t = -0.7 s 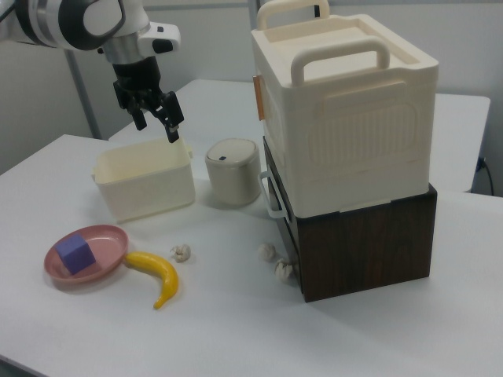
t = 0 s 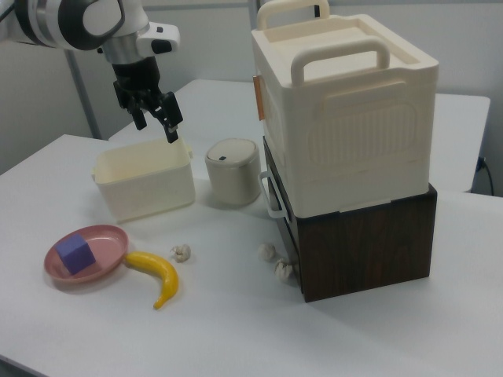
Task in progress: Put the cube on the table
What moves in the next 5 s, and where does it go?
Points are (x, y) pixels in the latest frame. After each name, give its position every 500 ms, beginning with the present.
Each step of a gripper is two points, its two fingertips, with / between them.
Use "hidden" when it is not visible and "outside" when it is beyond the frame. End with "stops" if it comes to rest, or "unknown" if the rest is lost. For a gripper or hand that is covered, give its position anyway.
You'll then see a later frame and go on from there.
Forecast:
purple cube: (75, 254) (75, 254) (75, 254) (75, 254) (75, 254) (75, 254) (75, 254) (75, 254) (76, 254) (80, 250) (90, 237)
gripper: (173, 141)/(144, 130) (172, 145)/(142, 135) (173, 146)/(143, 137) (160, 154)/(129, 147) (134, 179)/(102, 176) (103, 195)/(69, 196) (65, 219)/(33, 221) (79, 238)/(55, 237) (80, 251)/(58, 251) (84, 259)/(69, 259) (85, 253)/(73, 252)

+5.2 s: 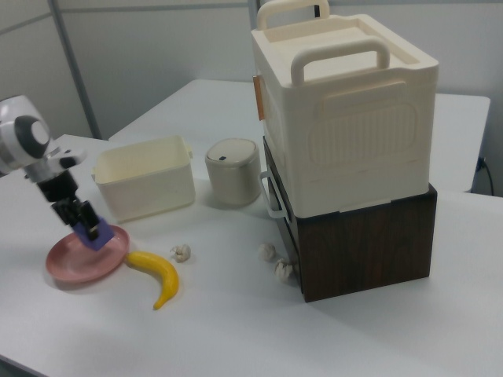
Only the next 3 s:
purple cube: (94, 232) (133, 227) (173, 221) (213, 215) stops
crumpled paper ball: (181, 253) (183, 255) (184, 256) (186, 258) (188, 262) stops
gripper: (95, 242)/(84, 241) (139, 222)/(131, 218) (187, 209)/(180, 202) (187, 209)/(175, 198) (192, 197)/(182, 187) (184, 168)/(168, 159) (182, 141)/(157, 131)

